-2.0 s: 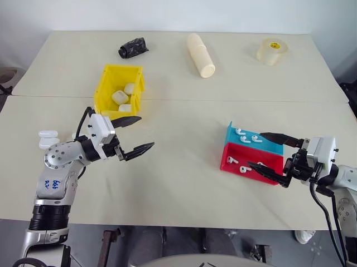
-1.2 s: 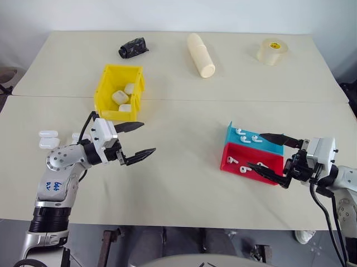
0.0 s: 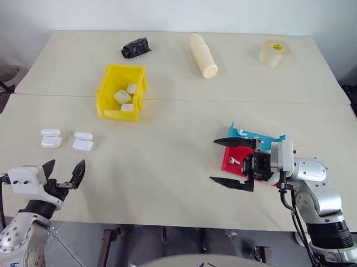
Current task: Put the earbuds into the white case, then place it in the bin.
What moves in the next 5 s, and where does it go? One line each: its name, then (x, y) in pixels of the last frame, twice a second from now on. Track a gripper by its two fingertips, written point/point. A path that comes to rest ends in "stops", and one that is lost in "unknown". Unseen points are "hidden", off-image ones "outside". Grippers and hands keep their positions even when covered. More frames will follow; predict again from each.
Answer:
white earbud case: (83, 141) (81, 142) (77, 144) (78, 144) (96, 145) (140, 147) (185, 149) (209, 159) (208, 164) (210, 164) (211, 164)
left gripper: (55, 160)/(84, 160) (58, 155)/(85, 157) (71, 143)/(94, 146) (71, 146)/(92, 149) (89, 146)/(107, 153) (136, 142)/(150, 159) (183, 138)/(193, 165) (210, 145)/(216, 176) (209, 150)/(214, 181) (212, 149)/(217, 180) (213, 149)/(218, 180)
right gripper: (213, 141)/(209, 177) (217, 143)/(215, 178) (218, 144)/(215, 178) (219, 144)/(215, 178) (231, 145)/(224, 179) (260, 150)/(248, 182) (288, 155)/(271, 185) (307, 160)/(287, 187) (272, 153)/(259, 179) (267, 157)/(260, 175) (264, 159)/(260, 172)

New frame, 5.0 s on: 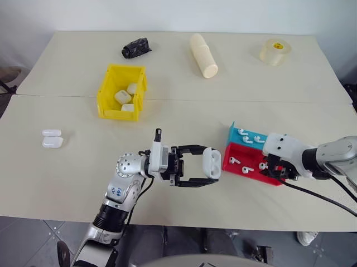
white earbud case: (211, 164) (211, 164) (211, 164) (210, 160) (208, 155) (208, 148) (208, 147) (207, 147) (208, 149) (206, 146) (196, 154)
white earbud: (264, 166) (264, 166) (263, 167) (245, 148) (225, 125) (212, 132) (212, 135) (211, 135) (211, 137) (211, 140) (200, 148)
left gripper: (213, 149)/(218, 180) (213, 149)/(219, 181) (213, 149)/(219, 181) (211, 146)/(217, 176) (208, 142)/(214, 171) (207, 137)/(214, 166) (207, 136)/(215, 164) (206, 137)/(214, 165) (208, 138)/(215, 166) (205, 135)/(211, 164) (196, 143)/(203, 170)
right gripper: (264, 159)/(260, 172) (263, 161)/(259, 172) (261, 163)/(258, 170) (244, 143)/(240, 151) (224, 118)/(219, 128) (213, 125)/(206, 133) (213, 128)/(207, 136) (212, 129)/(205, 137) (212, 131)/(206, 139) (215, 127)/(199, 155) (289, 149)/(273, 176)

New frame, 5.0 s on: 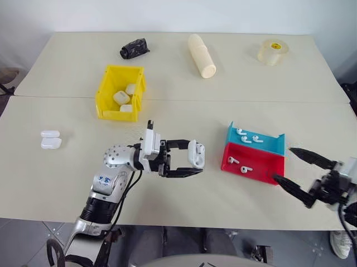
white earbud case: (196, 154) (201, 155) (207, 154) (207, 152) (206, 151) (206, 151) (205, 150) (206, 144) (207, 138) (207, 136) (204, 136)
white earbud: (200, 148) (204, 149) (210, 148) (210, 146) (210, 145) (209, 145) (209, 144) (209, 138) (210, 133) (210, 131) (207, 131)
white earbud: (257, 139) (256, 139) (258, 139) (256, 139) (254, 138) (253, 136) (258, 127) (238, 121) (221, 128) (217, 134) (210, 141)
left gripper: (196, 143)/(203, 170) (201, 144)/(208, 170) (206, 143)/(214, 170) (206, 141)/(214, 168) (206, 140)/(214, 166) (205, 140)/(214, 166) (205, 139)/(213, 165) (205, 133)/(214, 158) (206, 129)/(215, 152) (206, 127)/(215, 151) (203, 128)/(211, 150)
right gripper: (289, 149)/(273, 176) (296, 139)/(281, 162) (274, 120)/(265, 140) (261, 126)/(257, 142) (252, 130)/(251, 142) (251, 132)/(250, 139) (257, 123)/(255, 130) (238, 118)/(234, 124) (223, 125)/(217, 131) (219, 131)/(213, 137) (218, 137)/(211, 145)

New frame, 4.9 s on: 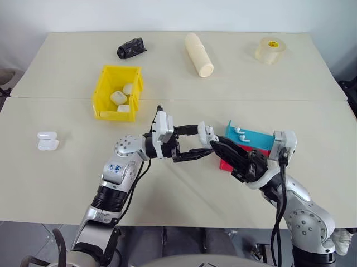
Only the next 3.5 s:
white earbud case: (206, 135) (194, 141) (196, 154) (166, 133) (135, 112) (113, 81) (121, 89) (128, 97)
white earbud: (210, 130) (197, 136) hidden hidden hidden hidden hidden hidden
white earbud: (214, 139) (197, 146) hidden hidden hidden hidden hidden hidden
left gripper: (205, 127)/(214, 150) (193, 131)/(199, 154) (195, 145)/(199, 166) (162, 127)/(172, 142) (129, 110)/(145, 117) (104, 84)/(124, 88) (112, 107)/(128, 120) (121, 129)/(132, 152)
right gripper: (216, 136)/(210, 142) (226, 140)/(217, 155) (194, 144)/(192, 147) (214, 139)/(207, 152) (235, 134)/(222, 156) (247, 131)/(231, 158) (246, 133)/(232, 160) (244, 136)/(233, 163)

